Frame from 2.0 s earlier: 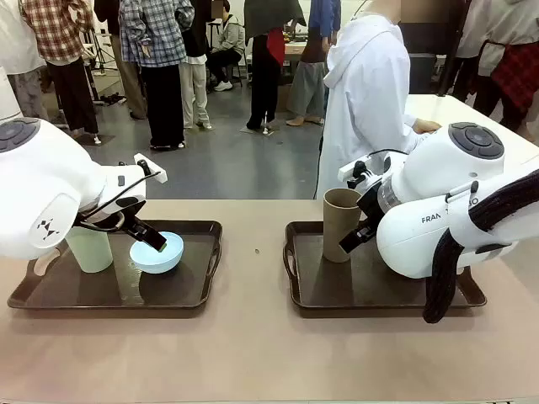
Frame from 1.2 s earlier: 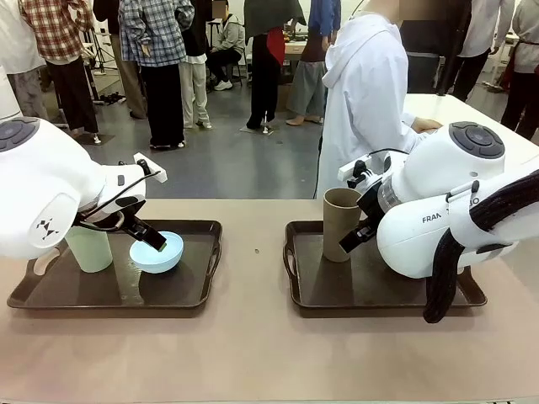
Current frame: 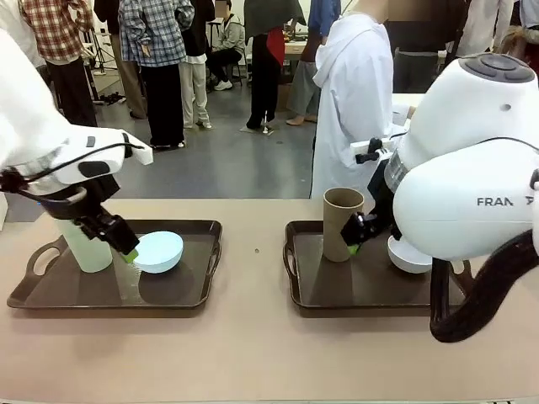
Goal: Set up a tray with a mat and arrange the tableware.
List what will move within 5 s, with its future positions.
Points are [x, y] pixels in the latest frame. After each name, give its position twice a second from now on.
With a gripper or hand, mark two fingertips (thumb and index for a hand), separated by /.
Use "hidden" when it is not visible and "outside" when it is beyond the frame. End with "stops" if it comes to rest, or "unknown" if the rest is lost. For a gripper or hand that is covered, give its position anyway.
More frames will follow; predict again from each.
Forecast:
beige cloth mat: hidden hidden hidden [424, 135] [398, 143] [358, 158] [342, 169] [355, 179] [360, 183] stops
hand on the left: outside outside outside [411, 135]/[414, 141] [376, 140]/[382, 148] [330, 151]/[332, 160] [313, 159]/[309, 167] [322, 168]/[318, 176] [327, 171]/[323, 179] [330, 173]/[326, 181] [329, 169]/[325, 177]
hand on the right: outside [424, 111]/[433, 113] [424, 115]/[435, 117] [419, 121]/[432, 124] [399, 127]/[409, 131] [374, 145]/[384, 146] [370, 156]/[378, 160] [383, 166]/[392, 171] [389, 171]/[398, 176] [393, 175]/[402, 179] [389, 176]/[398, 180]
robot's left gripper: [132, 257]/[99, 234] [135, 255]/[102, 233] [103, 231]/[83, 223] [36, 208]/[21, 227] outside stops
robot's right gripper: [393, 236]/[352, 248] [395, 232]/[353, 243] [443, 236]/[401, 235] [520, 224]/[493, 195] outside/[526, 190] outside/[527, 191] stops

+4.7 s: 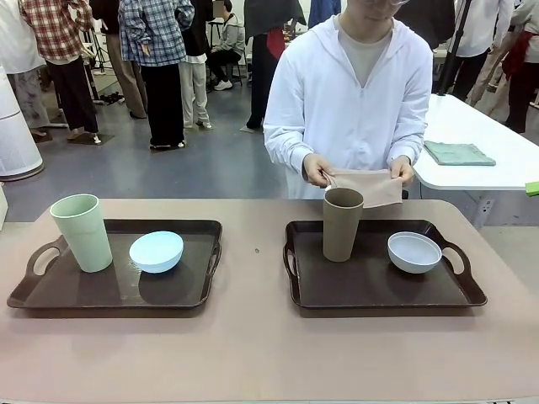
beige cloth mat: [365, 188] [357, 184] [341, 180] [341, 176] [346, 175] [346, 175] [347, 176] [351, 180] [358, 183] [358, 172] [346, 166]
hand on the left: [332, 173]/[328, 182] [327, 165]/[323, 174] [328, 151]/[326, 159] [340, 143]/[339, 151] [348, 139]/[349, 148] [352, 138]/[351, 146] [352, 140]/[348, 147] [336, 143]/[331, 152] [306, 151]/[300, 159] [293, 151]/[289, 157] [306, 116]/[301, 123]
hand on the right: [394, 176]/[403, 180] [385, 175]/[394, 181] [372, 176]/[378, 187] [360, 155]/[366, 167] [354, 138]/[362, 149] [353, 139]/[362, 148] [354, 140]/[362, 149] [366, 144]/[374, 151] [399, 153]/[409, 156] [418, 157]/[427, 159] [399, 172]/[408, 179]
robot's left gripper: outside outside [4, 186]/outside [88, 155]/[69, 149] [162, 170]/[151, 151] [189, 162]/[177, 144] [198, 161]/[185, 143] [261, 194]/[249, 176] [308, 206]/[296, 187] [308, 204]/[297, 185] [313, 203]/[303, 183]
robot's right gripper: outside/[527, 193] outside/[527, 193] [535, 227]/[514, 193] outside/[498, 210] [511, 249]/[461, 240] [503, 251]/[454, 241] [498, 249]/[449, 239] [470, 242]/[424, 233] [465, 239]/[420, 229] [465, 239]/[420, 229] [452, 236]/[410, 225]

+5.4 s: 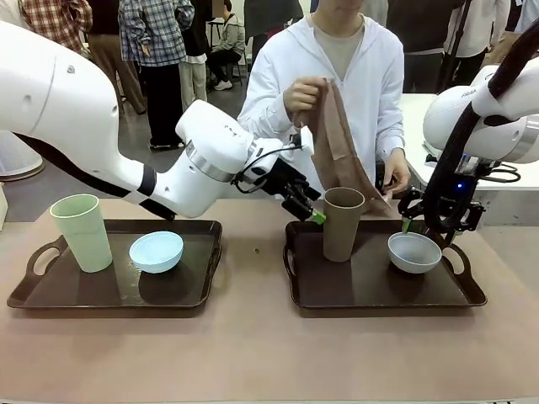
tall brown cup: [342, 225] [342, 225] [346, 226] [350, 227] [355, 228] [356, 227] [357, 226] [356, 224] [351, 207] [344, 185] [343, 140]
grey-white bowl: [414, 252] [414, 252] [414, 252] [414, 252] [414, 252] [414, 252] [411, 252] [405, 251] [411, 238] [423, 222] [453, 190]
beige cloth mat: [341, 155] [344, 147] [345, 154] [346, 160] [348, 167] [349, 163] [350, 161] [354, 158] [352, 146] [349, 132] [347, 143]
hand on the left: [325, 82]/[320, 92] [356, 87]/[349, 95] [355, 97]/[349, 106] [353, 108]/[348, 117] [352, 119]/[348, 128] [345, 119]/[342, 129] [343, 117]/[340, 126] [333, 111]/[331, 121] [327, 93]/[327, 103] [326, 72]/[327, 82] [296, 70]/[299, 79]
hand on the right: [386, 185]/[388, 194] [373, 110]/[367, 132] [369, 114]/[366, 132] [366, 118]/[366, 131] [362, 121]/[365, 130] [368, 124]/[366, 134] [370, 123]/[368, 133] [385, 117]/[384, 127] [394, 96]/[393, 106] [395, 71]/[394, 83] [420, 83]/[414, 93]
robot's left gripper: [323, 220]/[318, 197] [316, 230]/[314, 209] [327, 242]/[325, 220] [341, 243]/[338, 221] [346, 245]/[343, 223] [354, 243]/[351, 221] [361, 237]/[360, 232] [359, 240]/[356, 225] [349, 232]/[345, 213] [344, 214]/[339, 195] [349, 158]/[339, 135]
robot's right gripper: [447, 244]/[407, 233] [448, 245]/[407, 234] [446, 252]/[406, 242] [444, 257]/[404, 247] [443, 256]/[403, 248] [441, 254]/[402, 247] [425, 257]/[415, 256] [421, 257]/[420, 257] [421, 252]/[419, 252] [437, 235]/[435, 235] [482, 197]/[479, 196]

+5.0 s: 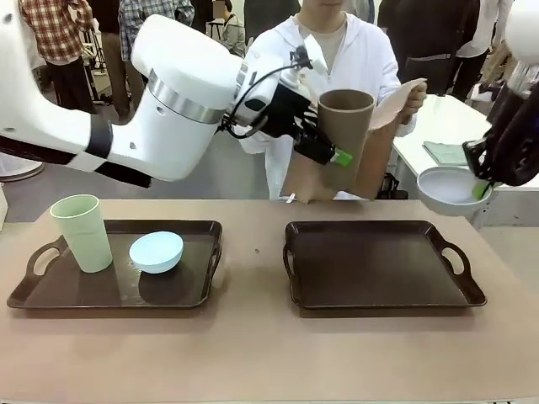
tall brown cup: [343, 140] [343, 134] [343, 137] [343, 136] [343, 136] [343, 136] [343, 136] [343, 136] [342, 157] [342, 196] [345, 214]
grey-white bowl: [453, 190] [458, 181] [458, 181] [458, 181] [458, 181] [458, 181] [458, 181] [458, 181] [449, 191] [429, 211] [420, 223]
beige cloth mat: [347, 143] [351, 144] [358, 177] [365, 220] [372, 242] [379, 264] [383, 278] stops
hand on the left: [296, 70]/[299, 79] [291, 80]/[292, 89] [291, 139]/[289, 150] [291, 199]/[286, 211] [289, 206]/[284, 215] [287, 212]/[282, 219] [286, 212]/[280, 218] [284, 202]/[278, 209] outside outside outside
hand on the right: [420, 83]/[414, 93] [444, 82]/[434, 93] [448, 138]/[445, 149] [443, 197]/[447, 207] [434, 204]/[441, 210] [425, 211]/[435, 214] [407, 211]/[417, 214] [372, 201]/[380, 207] outside outside outside
robot's left gripper: [349, 158]/[339, 135] [348, 157]/[337, 134] [349, 156]/[338, 133] [349, 156]/[338, 133] [349, 156]/[338, 133] [349, 156]/[338, 133] [349, 156]/[338, 133] [349, 156]/[338, 133] [345, 173]/[336, 150] [345, 225]/[343, 201] [347, 231]/[345, 207]
robot's right gripper: [482, 197]/[479, 196] [487, 188]/[485, 187] [487, 189]/[484, 188] [487, 189]/[484, 188] [487, 189]/[484, 188] [487, 189]/[484, 188] [487, 189]/[484, 188] [487, 189]/[484, 188] [480, 196]/[477, 196] [449, 226]/[447, 226] [445, 228]/[443, 228]

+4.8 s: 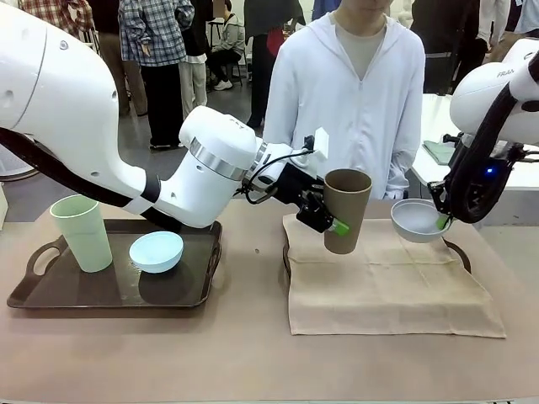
tall brown cup: [345, 210] [345, 218] [345, 224] [344, 230] [342, 233] stops
grey-white bowl: [420, 220] [418, 227] [414, 238] [408, 247] stops
teal cloth mat: [458, 154] [458, 154] [458, 154] hidden hidden hidden hidden [436, 131] [422, 134] [400, 144] [345, 153]
hand on the left: outside outside [362, 194]/[358, 201] [398, 174]/[394, 184] outside outside outside [459, 130]/[458, 137] [434, 134]/[435, 140] [392, 141]/[391, 149] [323, 144]/[320, 152]
hand on the right: outside outside [376, 167]/[384, 168] [394, 148]/[403, 147] [412, 134]/[422, 132] [424, 136]/[434, 135] outside [428, 116]/[438, 116] [416, 119]/[425, 121] [403, 130]/[411, 134] [362, 139]/[370, 144]
robot's left gripper: [347, 231]/[345, 207] [346, 236]/[345, 213] [347, 244]/[347, 221] [345, 249]/[345, 226] [342, 254]/[341, 227] [338, 249]/[335, 225] [317, 258]/[314, 236] [283, 235]/[272, 215] [260, 217]/[231, 199] [269, 212]/[236, 197] [268, 215]/[236, 199]
robot's right gripper: [444, 228]/[442, 228] [444, 237]/[442, 236] [436, 245]/[434, 245] [429, 258]/[427, 258] [443, 258]/[413, 252] [450, 247]/[417, 241] [462, 236]/[425, 230] [469, 223]/[432, 220] [471, 214]/[432, 213] stops

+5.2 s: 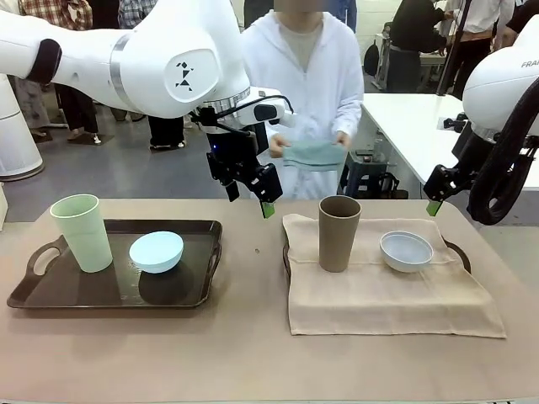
teal cloth mat: [314, 156] [240, 153] [203, 157] [165, 161] [150, 172] [147, 178] [145, 178] [140, 180] [131, 182] [135, 177] [145, 173]
hand on the left: [289, 144]/[284, 152] [213, 146]/[209, 154] [182, 143]/[177, 149] [151, 141]/[145, 145] [131, 151]/[123, 155] [119, 160]/[109, 165] [114, 162]/[104, 166] [109, 163]/[98, 167] [100, 165]/[89, 169] [104, 159]/[93, 164] [114, 156]/[103, 161]
hand on the right: [338, 141]/[346, 147] [269, 141]/[271, 153] [226, 149]/[229, 162] [183, 158]/[186, 172] [174, 168]/[179, 181] [176, 170]/[184, 182] [179, 168]/[187, 180] [175, 170]/[183, 182] [167, 171]/[176, 184] [170, 167]/[179, 180] [179, 166]/[188, 178]
robot's left gripper: [268, 214]/[236, 199] [268, 214]/[236, 199] [257, 212]/[224, 198] [129, 202]/[89, 203] [109, 201]/[69, 204] [59, 157]/[37, 184] outside outside stops
robot's right gripper: [471, 214]/[433, 214] [471, 214]/[433, 214] [474, 214]/[435, 213] [535, 211]/[491, 203] outside/[502, 202] outside outside outside stops

